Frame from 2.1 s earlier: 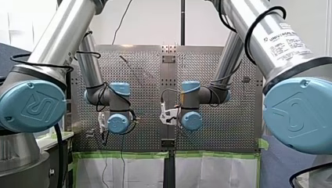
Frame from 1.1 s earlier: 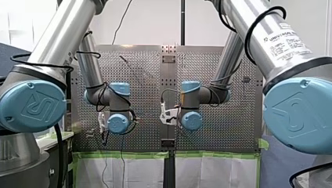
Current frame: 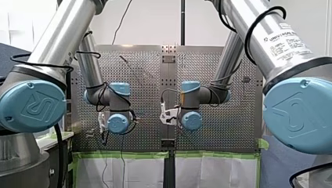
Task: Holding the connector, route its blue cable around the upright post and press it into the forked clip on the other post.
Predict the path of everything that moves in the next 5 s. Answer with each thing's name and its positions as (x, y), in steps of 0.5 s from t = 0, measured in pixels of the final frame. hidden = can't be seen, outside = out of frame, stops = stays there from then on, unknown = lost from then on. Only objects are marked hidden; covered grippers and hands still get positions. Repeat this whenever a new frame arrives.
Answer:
blue cable with connector: (122, 151) (122, 151) (122, 151) (122, 151) (122, 151) (122, 151) (122, 152) (121, 152) (122, 149) (124, 143) (123, 133)
robot's left gripper: (130, 115) (130, 115) (130, 115) (130, 115) (130, 115) (131, 117) (131, 117) (131, 117) (131, 117) (132, 108) (131, 94)
robot's right gripper: (178, 111) (178, 111) (178, 111) (178, 111) (178, 111) (178, 111) (178, 111) (182, 114) (183, 117) (178, 102) (174, 81)

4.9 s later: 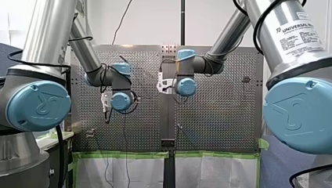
blue cable with connector: (125, 136) (119, 122) (119, 110) (106, 97) (101, 91) (101, 91) (102, 93) (102, 96) (109, 99) (112, 101) (115, 104)
robot's left gripper: (131, 97) (126, 82) (122, 65) (114, 45) (110, 40) (109, 43) (108, 50) (108, 55) (114, 63) (115, 67) (115, 69)
robot's right gripper: (174, 86) (172, 63) (170, 58) (167, 52) (163, 51) (160, 49) (161, 46) (161, 50) (162, 56) (163, 63) (163, 78)

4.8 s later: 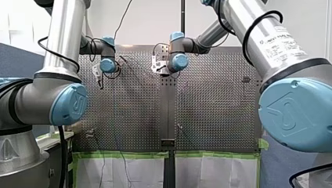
blue cable with connector: (114, 103) (116, 106) (121, 118) (129, 122) (136, 124) (139, 119) (141, 114) (140, 110) (140, 106) (139, 105) (139, 104)
robot's left gripper: (116, 68) (116, 73) (116, 73) (116, 73) (116, 73) stops
robot's right gripper: (163, 72) (163, 87) (165, 106) (170, 129) (181, 147) (194, 161) (200, 168) (202, 161) (206, 153) (203, 137) (205, 132)

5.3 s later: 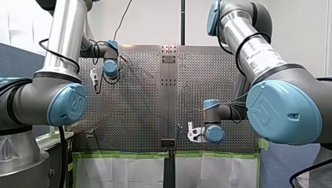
robot's left gripper: (113, 76) (111, 78) (104, 78) (103, 71) (107, 57) (110, 45) (112, 36) (113, 43) (111, 46) (111, 47) (115, 46)

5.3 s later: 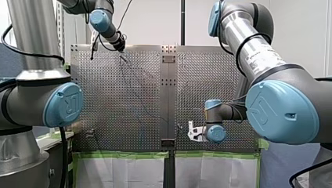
robot's left gripper: (122, 48) (127, 54) (126, 56) (126, 58) (129, 56) (132, 52) (129, 48) (131, 45) (133, 52) (135, 60) (141, 72)

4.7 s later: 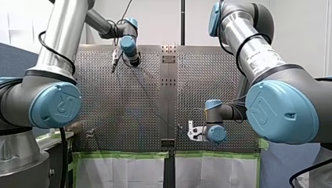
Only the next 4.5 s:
blue cable with connector: (140, 100) (140, 102) (136, 106) (136, 108) (135, 110) (135, 111) (135, 113) stops
robot's left gripper: (136, 63) (144, 78) (144, 90) (142, 97) (145, 108) (148, 120) (154, 122) (157, 123) (160, 130) (162, 128)
robot's right gripper: (204, 132) (204, 132) (204, 132) (204, 133) (203, 133) (203, 132) (201, 132) (199, 131) (194, 130) (194, 130)

